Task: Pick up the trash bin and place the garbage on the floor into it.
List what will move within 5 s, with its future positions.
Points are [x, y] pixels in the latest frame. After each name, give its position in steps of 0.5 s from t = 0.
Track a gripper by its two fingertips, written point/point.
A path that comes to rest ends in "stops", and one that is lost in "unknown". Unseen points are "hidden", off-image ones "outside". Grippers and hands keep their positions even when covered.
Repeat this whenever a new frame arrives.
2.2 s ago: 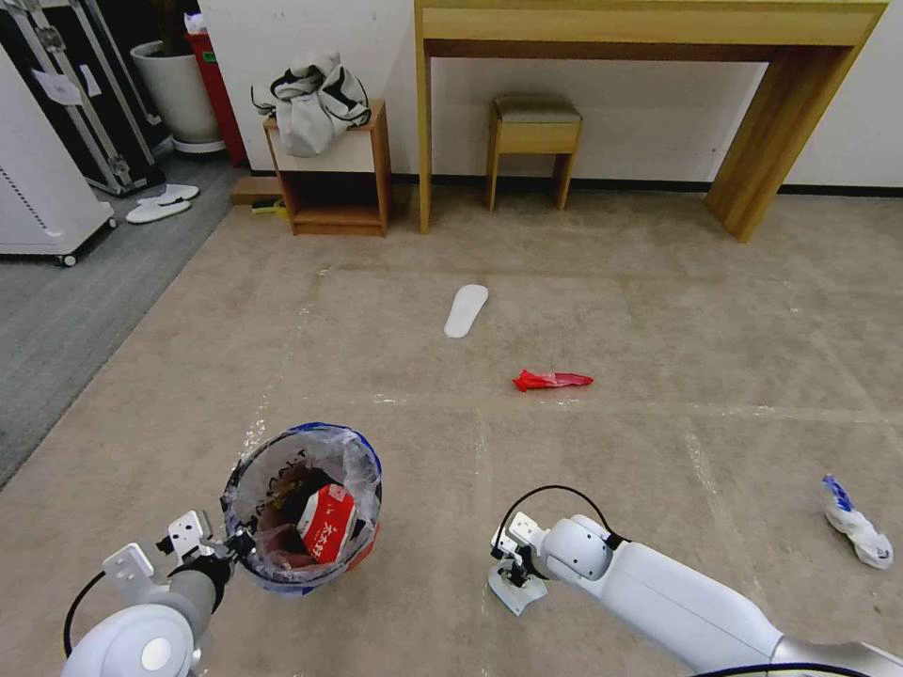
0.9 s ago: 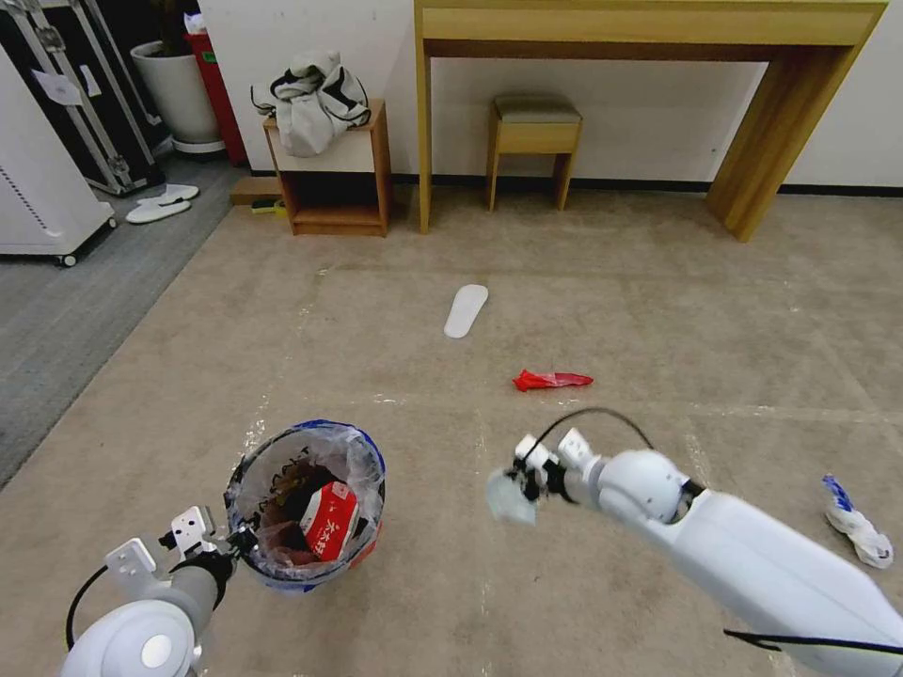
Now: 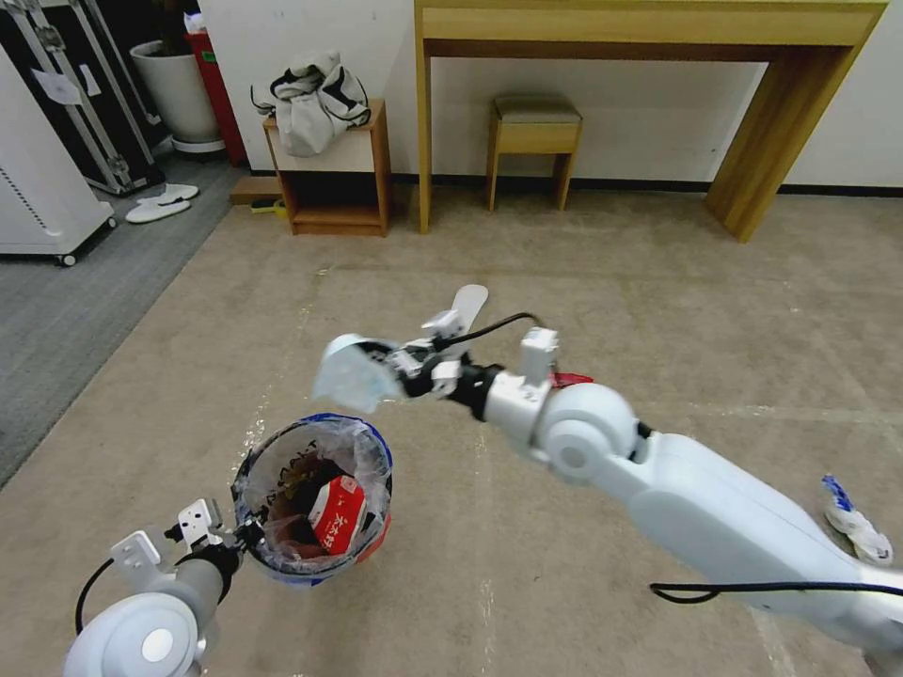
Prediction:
light blue face mask: [354, 372] [258, 432] [285, 470] [301, 486] [300, 494] [311, 497] [317, 500] [318, 505] [327, 500] [336, 501] [340, 527]
robot's right gripper: [370, 338]/[370, 338] [266, 385]/[266, 385] [281, 439]/[281, 439] [298, 459]/[298, 459] [290, 467]/[289, 468] [306, 471]/[305, 472] [325, 453]/[302, 481] [342, 441]/[300, 487] [350, 441]/[303, 481] [371, 422]/[335, 472] [368, 418]/[333, 470]

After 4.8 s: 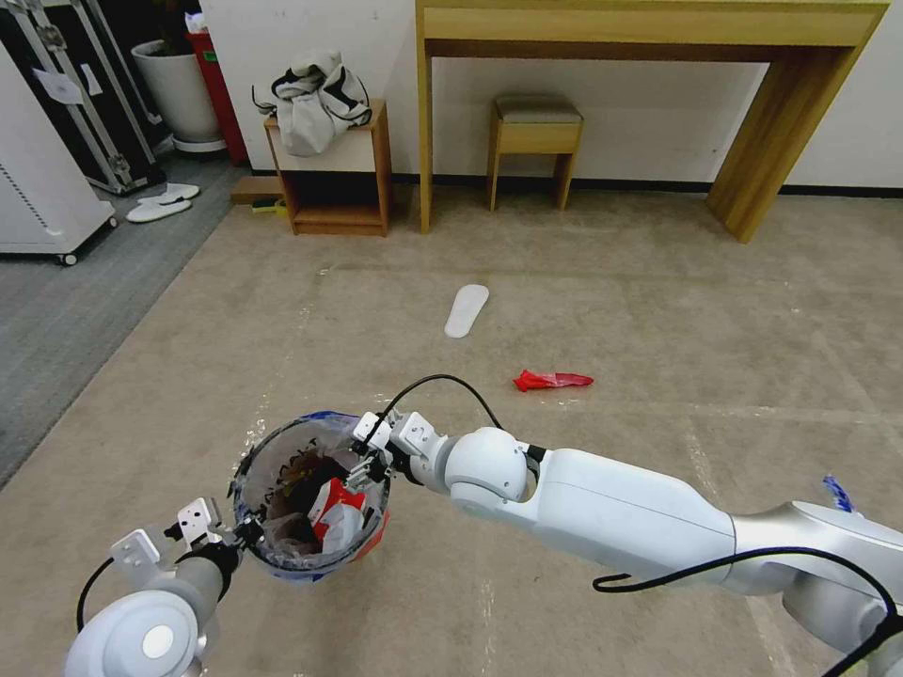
trash bin with plastic liner: [310, 496] [311, 497] [311, 498] [308, 497] [304, 494] [300, 491] [296, 488] stops
light blue face mask: [340, 526] [340, 527] [338, 528] [334, 528] [329, 526] [324, 522] [319, 519] stops
robot's left gripper: [263, 513]/[263, 513] [263, 514]/[263, 513] [262, 514]/[262, 514] [260, 514]/[260, 514] [252, 510]/[252, 510] [249, 508]/[249, 508] stops
robot's right gripper: [369, 418]/[334, 469] [364, 412]/[328, 464] [350, 386]/[309, 436] [353, 330]/[302, 372] [454, 277]/[401, 296] [591, 288]/[536, 301] [638, 327]/[577, 336] [625, 386]/[565, 391] [619, 399]/[561, 402] [601, 397]/[544, 399] [582, 390]/[526, 394]

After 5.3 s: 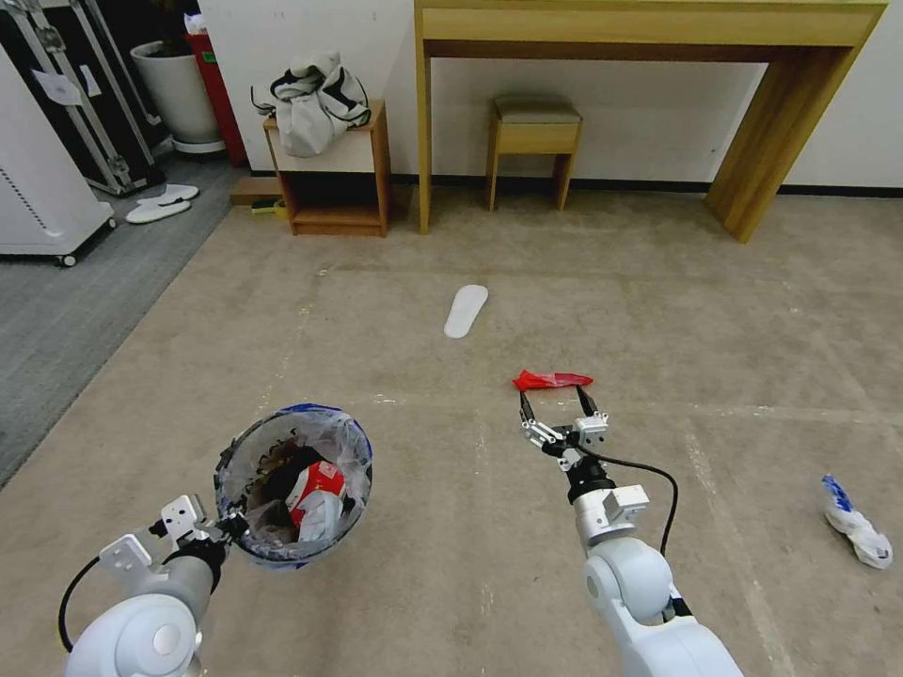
white and blue plastic wrapper: [858, 525] [824, 500] [756, 467] [666, 428] [576, 388] [523, 370] [494, 366] [488, 365] [491, 384] [493, 408] [497, 435]
robot's right gripper: [581, 388]/[525, 392] [590, 389]/[533, 393] [597, 382]/[539, 386] [600, 385]/[542, 389] [601, 386]/[543, 389] [598, 387]/[540, 391] [597, 388]/[540, 391] [596, 392]/[539, 396] stops

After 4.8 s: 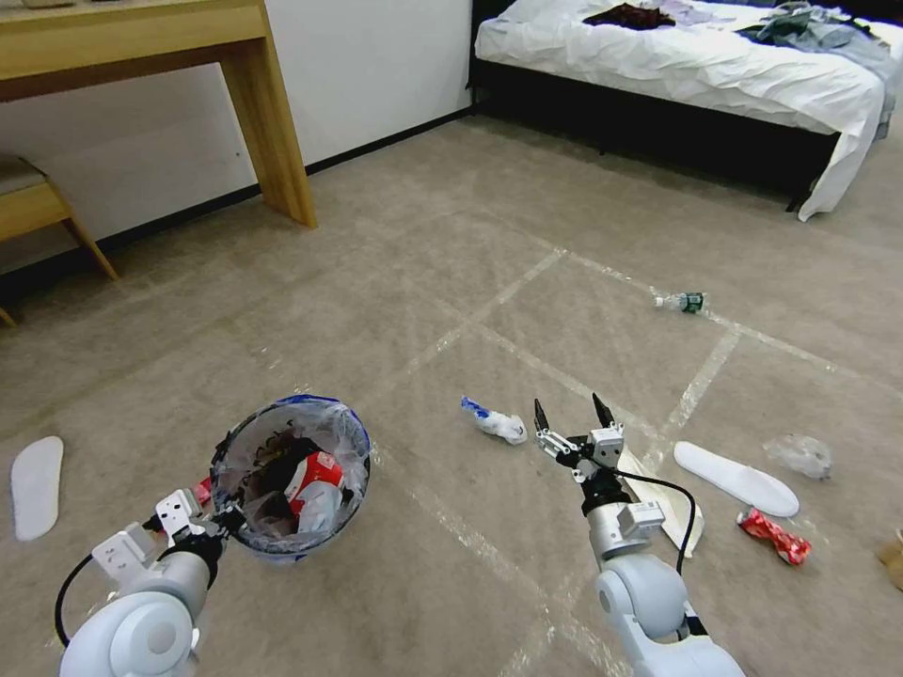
trash bin with plastic liner: [292, 478] [292, 477] [292, 477] [292, 476] [287, 476] [279, 478] [271, 480] [265, 483] stops
light blue face mask: [319, 506] [319, 506] [319, 505] [319, 504] [315, 505] [308, 507] [301, 510] stops
white and blue plastic wrapper: [495, 422] [500, 454] [503, 474] [504, 479] [504, 480] [504, 480] [504, 480] [503, 480] [503, 479] [504, 475] [504, 457]
robot's left gripper: [241, 496]/[241, 496] [241, 495]/[241, 495] [241, 494]/[241, 493] [242, 493]/[242, 493] [241, 494]/[242, 493] [236, 494]/[236, 494] [218, 500]/[219, 500] [208, 505]/[208, 505] stops
robot's right gripper: [596, 397]/[539, 402] [597, 395]/[540, 400] [596, 394]/[538, 398] [598, 394]/[540, 398] [602, 395]/[544, 403] [592, 439]/[547, 465] [549, 447]/[519, 483] [513, 461]/[487, 495] [517, 459]/[491, 492] [514, 468]/[501, 483] [505, 458]/[505, 458]

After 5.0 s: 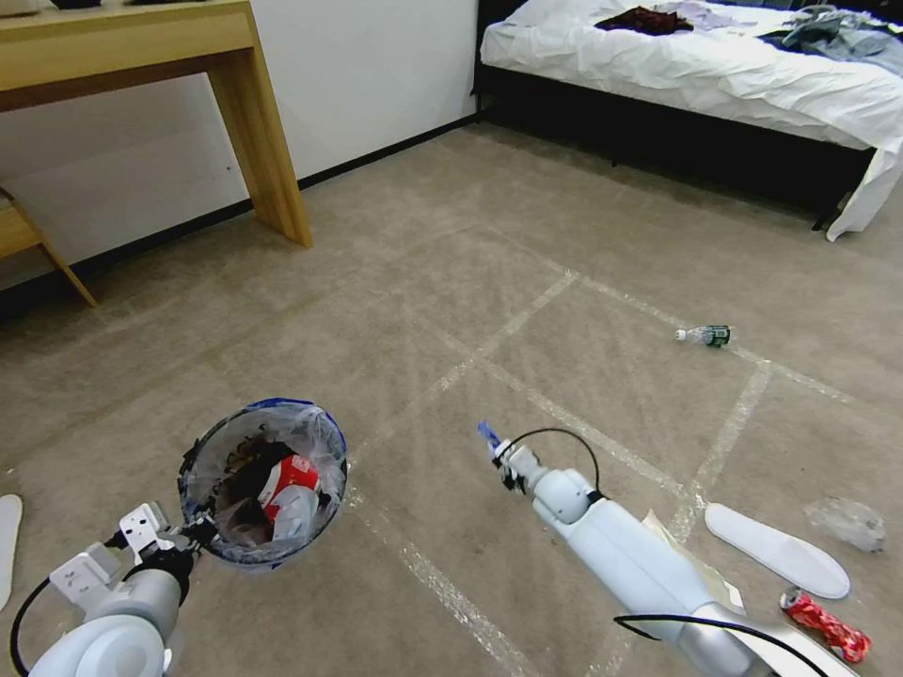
trash bin with plastic liner: [264, 484] [275, 478] [284, 475] stops
light blue face mask: [295, 512] [306, 508] [314, 504] [319, 502] [317, 501] [315, 501] [314, 502] [314, 499] stops
white and blue plastic wrapper: [504, 457] [478, 343] [389, 357] [306, 393] [264, 444] [275, 455] [286, 466] [300, 495] [309, 512] stops
robot's left gripper: [212, 505]/[212, 505] [223, 499]/[224, 499] [238, 493]/[238, 493] [239, 490]/[239, 490] [238, 489]/[238, 489] stops
robot's right gripper: [505, 458]/[505, 458] [478, 344]/[478, 344] [395, 335]/[394, 335] [293, 397]/[292, 397] [258, 443]/[258, 443] [271, 456]/[271, 457] [288, 459]/[286, 460] [313, 437]/[284, 462] [349, 418]/[299, 459] [349, 387]/[294, 427] [419, 319]/[362, 344]

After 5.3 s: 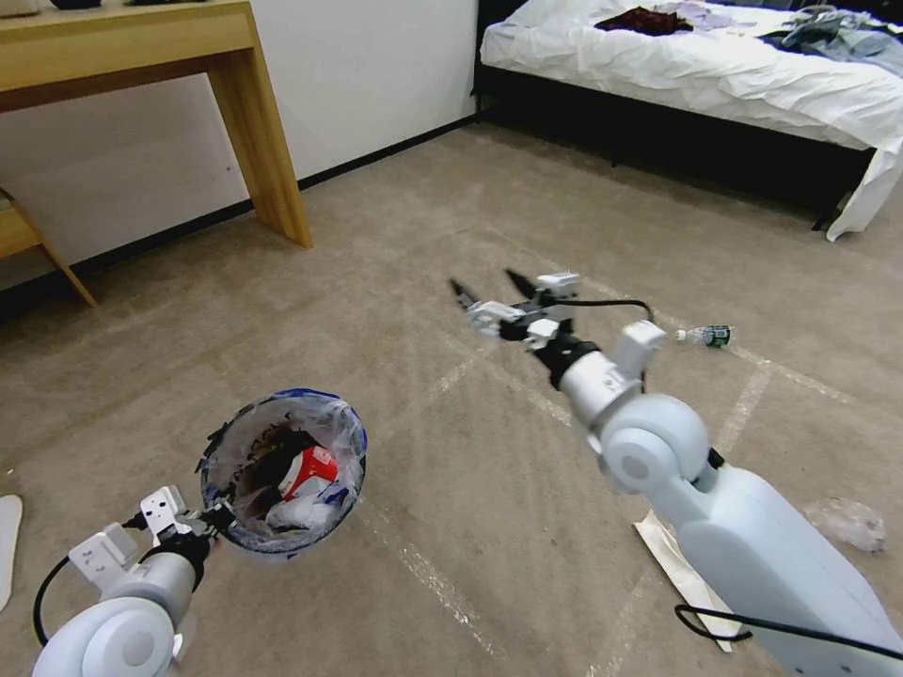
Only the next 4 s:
robot's right gripper: [502, 274]/[447, 284] [612, 267]/[550, 276] [647, 324]/[584, 326] [645, 332]/[581, 334] [640, 338]/[577, 341] stops

